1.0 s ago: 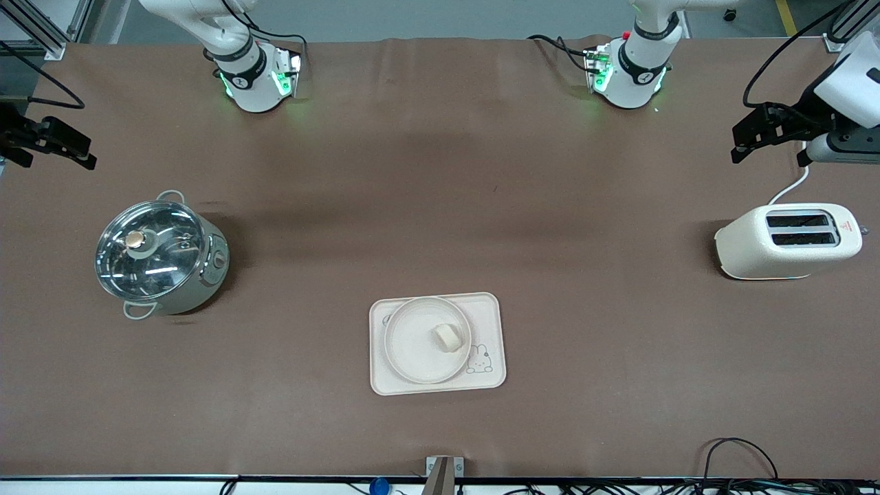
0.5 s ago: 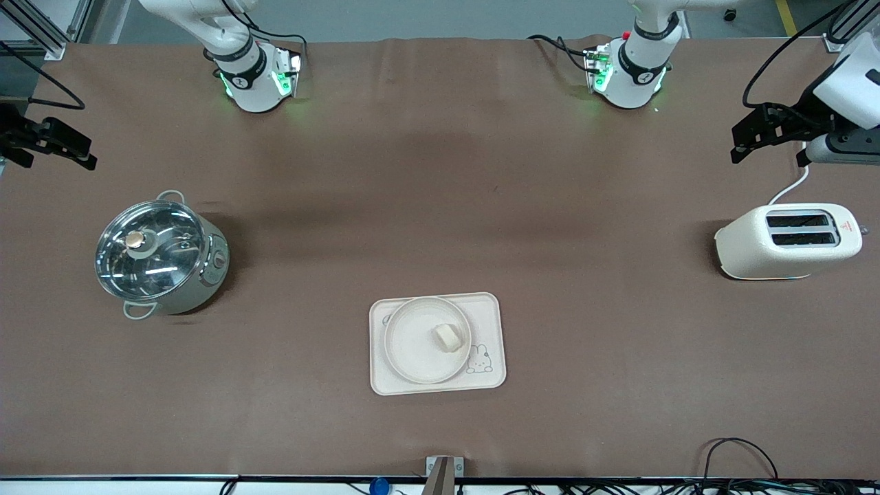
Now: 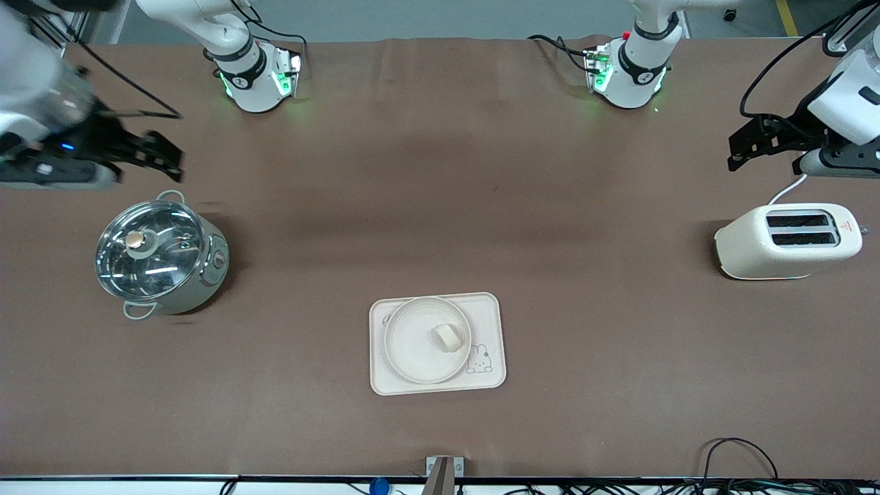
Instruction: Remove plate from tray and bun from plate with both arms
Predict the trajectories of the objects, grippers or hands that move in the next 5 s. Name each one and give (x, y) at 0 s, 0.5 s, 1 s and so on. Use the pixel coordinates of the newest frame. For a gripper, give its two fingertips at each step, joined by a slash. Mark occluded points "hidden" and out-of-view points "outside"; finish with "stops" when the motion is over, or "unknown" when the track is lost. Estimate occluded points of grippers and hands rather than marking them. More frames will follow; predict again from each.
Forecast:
round cream plate: (428, 340) (428, 340) (428, 340) (428, 340) (430, 338) (448, 328) (460, 260) (447, 236) stops
small white bun: (447, 337) (447, 337) (447, 337) (447, 337) (449, 336) (468, 324) (479, 255) (466, 231) (460, 222) (457, 219) hidden
robot's left gripper: (732, 167)/(791, 170) (732, 168)/(791, 171) (732, 168)/(792, 171) (732, 169)/(791, 172) (731, 170)/(790, 173) (731, 170)/(790, 173) (730, 171)/(790, 174) (733, 171)/(793, 174) (712, 189)/(769, 192) (586, 251)/(631, 237) (476, 257)/(506, 233)
robot's right gripper: (125, 178)/(180, 178) (280, 263)/(323, 270) (363, 301)/(399, 310) (375, 329)/(400, 335) (384, 338)/(391, 339) (401, 329)/(403, 329) (420, 261)/(421, 261) (403, 236)/(404, 236) (398, 230)/(413, 229) (370, 248)/(404, 251) (248, 267)/(288, 275)

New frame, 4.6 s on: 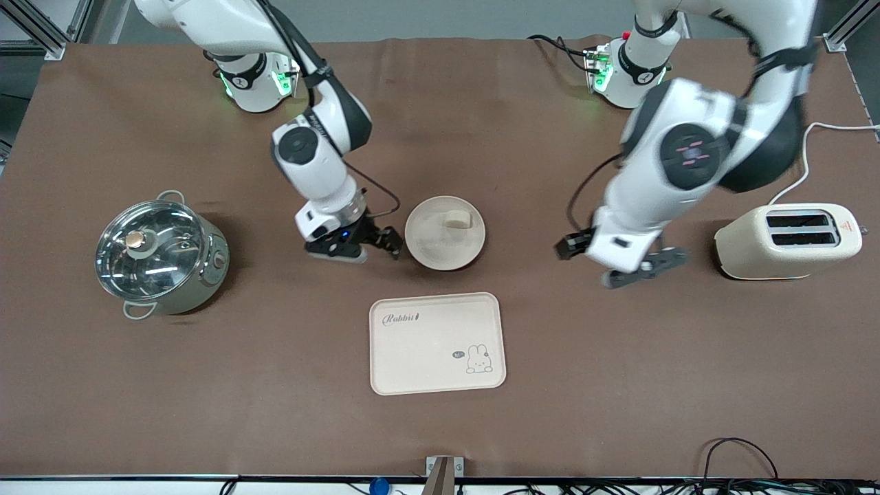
small white bun: (457, 219) hidden hidden hidden hidden hidden hidden (584, 286) (620, 301) stops
robot's left gripper: (568, 255)/(611, 239) (469, 256)/(497, 231) (453, 244)/(470, 216) (451, 236)/(461, 214) (454, 227)/(457, 220) (452, 227)/(453, 225) (493, 248)/(494, 246) (592, 292)/(593, 290) (623, 307)/(624, 305) (621, 321)/(636, 300) (638, 333)/(668, 305)
robot's right gripper: (361, 252)/(396, 256) (228, 265)/(269, 272) (102, 221)/(151, 231) outside/(44, 175) (21, 189)/(75, 195) (21, 191)/(78, 196) (34, 193)/(91, 196) stops

